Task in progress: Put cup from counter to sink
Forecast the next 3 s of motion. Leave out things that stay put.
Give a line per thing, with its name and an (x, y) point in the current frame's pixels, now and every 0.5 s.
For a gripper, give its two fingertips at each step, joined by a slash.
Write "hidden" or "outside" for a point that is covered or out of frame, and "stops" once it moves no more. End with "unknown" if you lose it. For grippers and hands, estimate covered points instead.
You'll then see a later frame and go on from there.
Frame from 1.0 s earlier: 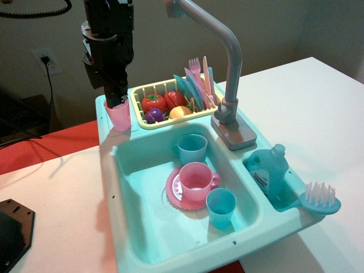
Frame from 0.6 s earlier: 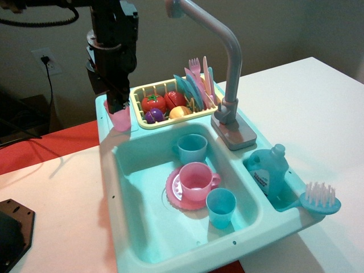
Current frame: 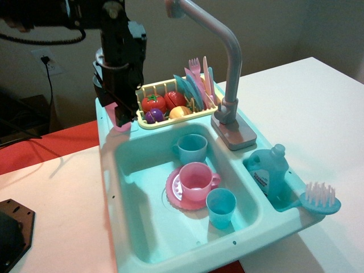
pink tumbler cup: (118, 115) (110, 118) (118, 122) (130, 135) (147, 160) (163, 161) (170, 154)
pink teacup with handle: (197, 181) (197, 181) (197, 181) (197, 181) (197, 181) (204, 176) (211, 171)
black robot gripper: (122, 115)/(121, 126) (116, 127)/(130, 136) (121, 132)/(140, 143) (134, 148)/(154, 163) (151, 173)/(172, 191) (167, 173)/(187, 191) (175, 165)/(195, 183)

